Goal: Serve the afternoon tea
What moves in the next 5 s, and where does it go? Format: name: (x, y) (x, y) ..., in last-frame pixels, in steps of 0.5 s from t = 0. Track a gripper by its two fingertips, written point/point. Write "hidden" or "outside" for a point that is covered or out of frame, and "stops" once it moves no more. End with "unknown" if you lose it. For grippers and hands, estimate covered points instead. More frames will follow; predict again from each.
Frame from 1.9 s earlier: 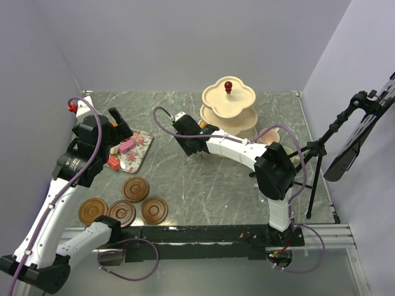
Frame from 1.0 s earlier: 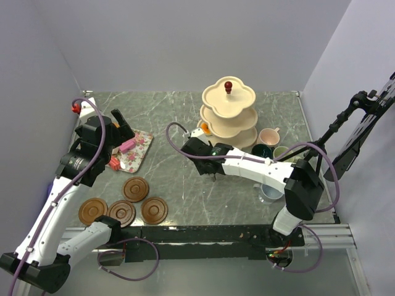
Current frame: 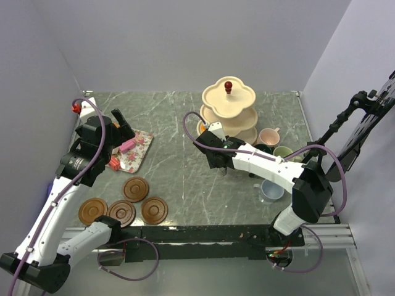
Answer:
metal tongs: (220, 155) (218, 158) (205, 159) (176, 154) (157, 156) (148, 156) (145, 157) (151, 151) (169, 133) (186, 120) hidden
pink cake roll: (127, 146) (127, 146) (127, 146) (127, 146) (127, 146) (127, 146) (127, 146) (134, 138) (155, 114) (174, 97) hidden
robot's left gripper: (106, 136)/(129, 126) (106, 136)/(129, 126) (106, 136)/(129, 126) (106, 138)/(129, 127) (95, 136)/(117, 122) (91, 138)/(114, 124) (91, 140)/(113, 125) (89, 141)/(112, 127) (86, 141)/(109, 126) (92, 137)/(115, 122) (93, 137)/(116, 123)
robot's right gripper: (218, 161)/(229, 157) (215, 163)/(227, 158) (202, 166)/(213, 159) (171, 157)/(180, 150) (154, 161)/(162, 153) (147, 162)/(155, 152) (143, 164)/(151, 154) (147, 162)/(153, 155) (160, 148)/(166, 142) (201, 134)/(209, 130) (214, 136)/(222, 133)

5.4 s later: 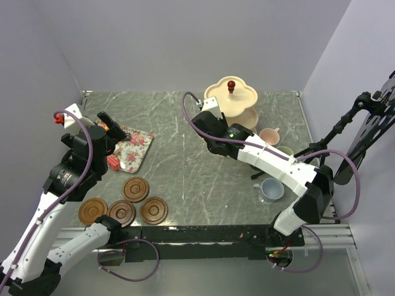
metal tongs: hidden hidden hidden hidden (198, 145) (202, 152) (203, 155) (200, 157) (196, 170) (193, 175) (193, 174)
robot's left gripper: (93, 137)/(116, 123) (94, 137)/(117, 123) (96, 137)/(119, 124) (97, 137)/(120, 124) (98, 137)/(121, 124) (100, 137)/(123, 125) (101, 138)/(124, 125) (102, 137)/(125, 125) (102, 138)/(125, 126) (103, 138)/(126, 126) (107, 138)/(130, 127)
robot's right gripper: (216, 135)/(225, 132) (213, 135)/(226, 130) (205, 133)/(219, 127) (192, 135)/(204, 128) (189, 151)/(200, 143) (201, 162)/(212, 155) (200, 161)/(209, 154) (200, 162)/(207, 157) (196, 175)/(206, 167) (191, 182)/(207, 172) (191, 181)/(207, 172)

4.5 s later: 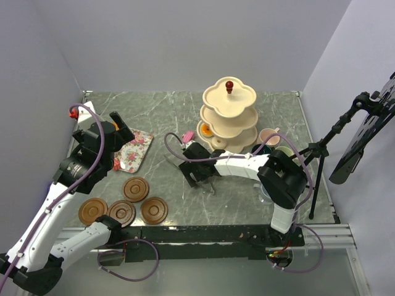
metal tongs: (193, 175) (193, 174) (198, 171) (205, 166) (207, 156) (203, 146) (199, 147) (198, 148) (198, 147) (196, 139) (205, 130)
pink cake roll: (188, 137) (187, 138) (188, 141) (189, 145) (189, 145) (189, 146) (189, 145) (189, 144) (188, 146) (184, 132) hidden
robot's right gripper: (192, 182)/(207, 172) (191, 181)/(207, 172) (201, 180)/(211, 175) (204, 172)/(214, 168) (206, 166)/(217, 162) (202, 150)/(213, 145) (200, 152)/(211, 145) (200, 154)/(210, 146) (202, 155)/(209, 149) (191, 140)/(199, 134) (207, 130)/(215, 127)

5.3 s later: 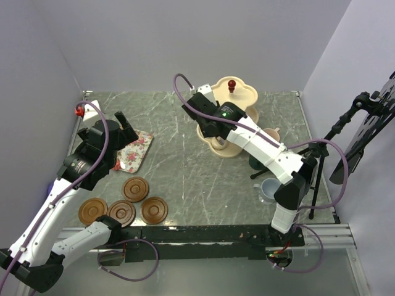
metal tongs: (212, 127) (212, 127) (206, 126) (187, 131) (168, 140) (148, 156) (142, 161) (139, 161) (137, 162) (162, 152) (202, 147)
red cake piece: (114, 162) (114, 162) (114, 162) (114, 162) (113, 162) (113, 162) (112, 161) (113, 160) (113, 159) (139, 140) (186, 128)
robot's left gripper: (107, 138)/(130, 127) (107, 138)/(131, 127) (108, 138)/(131, 127) (108, 138)/(131, 127) (98, 138)/(121, 125) (91, 138)/(114, 123) stops
robot's right gripper: (212, 129)/(221, 125) (211, 129)/(225, 124) (207, 129)/(221, 123) (187, 130)/(200, 122) (164, 152)/(174, 142) (147, 169)/(156, 160) (141, 168)/(150, 160) (139, 170)/(146, 162) (141, 168)/(146, 163) (163, 157)/(168, 153) (202, 152)/(209, 149)

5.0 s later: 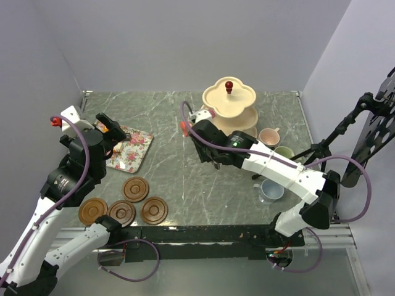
metal tongs: (202, 147) (212, 141) (210, 140) (215, 140) (222, 140) (226, 142) (225, 142) (215, 142) (182, 141) (161, 146) (144, 151)
red cake piece: (186, 128) (199, 119) (196, 116) (201, 114) (209, 114) (217, 120) (218, 120) hidden (220, 121) stops
black music stand: (355, 144) (359, 145) (359, 145) (359, 145) (351, 143) (350, 142) (349, 142) (348, 141) (345, 135) (341, 131) (340, 130)
robot's left gripper: (94, 136)/(117, 122) (94, 136)/(117, 122) (95, 136)/(117, 122) (94, 136)/(116, 122) (94, 136)/(116, 122) (94, 136)/(116, 122) (95, 137)/(117, 123) (96, 137)/(119, 123) (105, 136)/(129, 125) (101, 136)/(124, 123) (88, 138)/(110, 123)
robot's right gripper: (202, 152)/(209, 149) (212, 145)/(219, 143) (207, 146)/(213, 143) (215, 143)/(222, 141) (222, 141)/(229, 139) (226, 145)/(233, 144) (223, 144)/(236, 142) (214, 144)/(225, 141) (191, 150)/(200, 144) (164, 156)/(171, 148) (149, 159)/(155, 151)

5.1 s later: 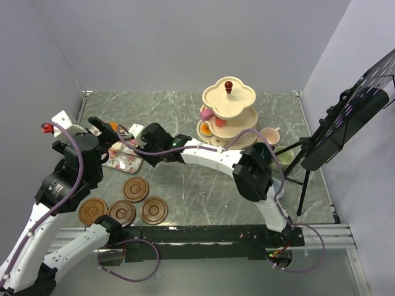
metal tongs: (140, 152) (138, 153) (137, 152) (137, 153) (137, 153) (141, 153) (152, 154) (170, 153) (195, 156) (201, 159) (189, 158)
cream cake slice: (116, 146) (116, 146) (117, 144) (117, 145) (116, 145) (118, 145) (128, 143) (144, 134) (173, 131) (180, 132) (167, 132)
black music stand: (340, 130) (340, 130) (340, 130) (340, 130) (340, 130) (340, 130) (340, 130) (344, 135) (353, 142) stops
robot's left gripper: (87, 139)/(109, 124) (86, 140)/(109, 124) (86, 140)/(109, 125) (86, 140)/(109, 125) (85, 140)/(108, 125) (85, 140)/(108, 125) (87, 140)/(109, 125) (79, 142)/(100, 125) (83, 141)/(104, 125) (85, 141)/(107, 125) (86, 142)/(107, 126)
robot's right gripper: (147, 161)/(152, 153) (143, 161)/(149, 152) (145, 159)/(151, 150) (147, 163)/(152, 154) (147, 161)/(150, 155) (151, 161)/(154, 156) (160, 159)/(163, 155) (173, 156)/(176, 152) (205, 158)/(210, 156) (212, 162)/(216, 160) (191, 156)/(196, 154)

